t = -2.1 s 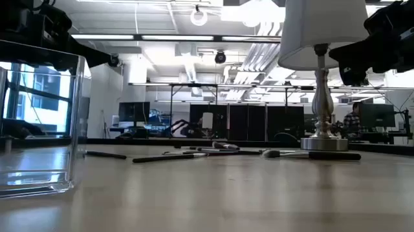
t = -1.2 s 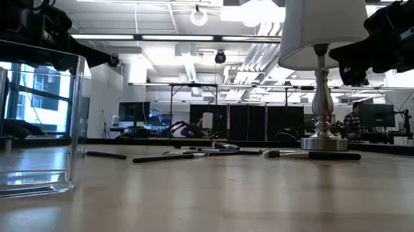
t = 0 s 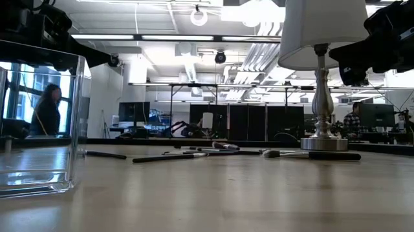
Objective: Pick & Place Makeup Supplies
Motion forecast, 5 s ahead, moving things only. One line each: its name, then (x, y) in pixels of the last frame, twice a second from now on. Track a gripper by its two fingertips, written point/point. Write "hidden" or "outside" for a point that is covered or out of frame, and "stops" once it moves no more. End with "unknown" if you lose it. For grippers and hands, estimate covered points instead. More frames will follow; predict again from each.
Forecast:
robot's left gripper: (110, 62)/(110, 62) (111, 62)/(111, 62) (111, 62)/(111, 62) (113, 65)/(113, 65) (124, 68)/(124, 68) (103, 86)/(103, 86) (85, 105)/(85, 105) (80, 107)/(80, 107) (85, 109)/(85, 109) (97, 124)/(97, 124) (120, 127)/(120, 127)
robot's right gripper: (331, 54)/(331, 54) (331, 54)/(331, 54) (331, 54)/(331, 54) (331, 54)/(331, 54) (331, 54)/(331, 54) (331, 54)/(331, 54) (331, 54)/(331, 54) (331, 53)/(331, 53) (328, 65)/(328, 65) (314, 82)/(314, 82) (307, 93)/(307, 93)

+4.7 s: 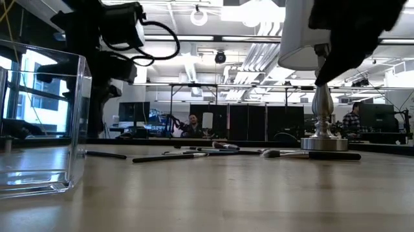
flat makeup brush with silver ferrule: (175, 157) (175, 157) (175, 157) (175, 157) (175, 157) (175, 157) (175, 157) (175, 157) (177, 160) (159, 164) (118, 169)
thin black makeup brush: (201, 154) (201, 154) (201, 154) (201, 154) (201, 154) (201, 154) (201, 154) (201, 154) (204, 154) (207, 154) (211, 153)
robot's left gripper: (95, 131)/(94, 131) (136, 120)/(136, 120) (160, 125)/(160, 125) (167, 151)/(167, 151) (170, 147)/(170, 147) (171, 147)/(172, 147) (171, 147)/(172, 147) (167, 152)/(168, 153) (164, 164)/(164, 165) (163, 165)/(163, 165) (170, 162)/(170, 162)
robot's right gripper: (318, 85)/(318, 85) (293, 103)/(293, 103) (285, 115)/(285, 115) (271, 107)/(271, 107) (270, 104)/(270, 104) (269, 103)/(269, 103) (270, 103)/(270, 103) (270, 103)/(270, 103) (268, 102)/(268, 102) (263, 99)/(263, 99) (267, 120)/(266, 121)

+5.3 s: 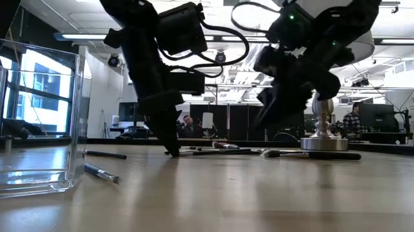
flat makeup brush with silver ferrule: (96, 172) (86, 172) stops
thin black makeup brush: (214, 153) (217, 153) (219, 153) (221, 150) (226, 141) (231, 133) (223, 80) (214, 25) (207, 6) (205, 1) hidden
robot's left gripper: (173, 161)/(173, 161) (175, 161)/(175, 161) (177, 160)/(177, 160) (182, 158)/(182, 158) (174, 136)/(174, 138) (145, 102)/(145, 100) (164, 65)/(165, 60) (178, 28)/(179, 19) (191, 8)/outside outside outside
robot's right gripper: (256, 128)/(252, 128) (243, 147)/(237, 146) (251, 161)/(248, 159) (256, 164)/(256, 164) (257, 154)/(256, 154) (250, 141)/(250, 141) (230, 85)/(230, 86) (217, 29)/(217, 29) (206, 5)/(206, 5) (206, 2)/(206, 3) outside

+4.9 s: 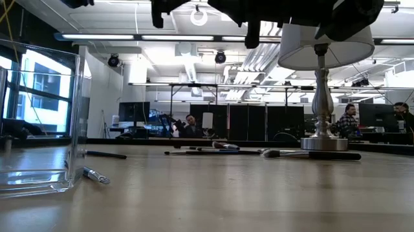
thin black makeup brush: hidden hidden (205, 1) (206, 1) (205, 3) (203, 6) (189, 10) (145, 2) hidden hidden hidden
robot's left gripper: outside outside (204, 1)/outside outside outside (208, 2)/(208, 0) (199, 8)/(199, 7) outside outside outside outside
robot's right gripper: outside outside (207, 4)/(208, 5) (207, 6)/(207, 6) (207, 7)/(207, 7) (207, 13)/(208, 20) (249, 43)/(253, 54) (291, 77)/(292, 78) (295, 77)/(295, 77) (287, 68)/(287, 68) (282, 64)/(282, 64)

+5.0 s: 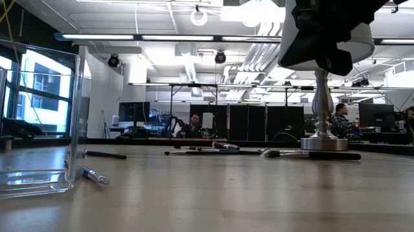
robot's left gripper: outside outside outside outside outside outside (174, 66)/(177, 59) (113, 109)/(115, 107) (115, 112)/(116, 111) stops
robot's right gripper: (282, 64)/(282, 64) (279, 60)/(279, 60) (279, 60)/(279, 60) (279, 60)/(279, 60) (279, 60)/(279, 60) (281, 59)/(281, 60) (285, 59)/(284, 61) (277, 97)/(279, 101) (294, 136)/(293, 134) (286, 144)/(284, 142) (298, 168)/(295, 166)

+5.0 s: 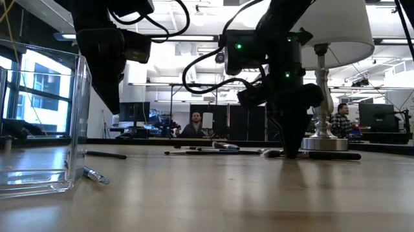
large black powder brush: (311, 155) (311, 155) (301, 115) (301, 89) (290, 88) (257, 67) (235, 12) (232, 5) (230, 2) stops
robot's left gripper: (116, 112)/(116, 111) (119, 111)/(120, 110) (127, 108)/(128, 106) (157, 91)/(157, 86) (163, 87)/(164, 81) (204, 54)/(207, 39) (222, 14)/outside (229, 2)/outside (235, 7)/outside (235, 5)/outside (244, 3)/outside
robot's right gripper: (298, 168)/(295, 166) (291, 160)/(290, 159) (278, 103)/(278, 104) (287, 76)/(287, 76) (272, 83)/(273, 83) (245, 47)/(246, 49) outside outside outside stops

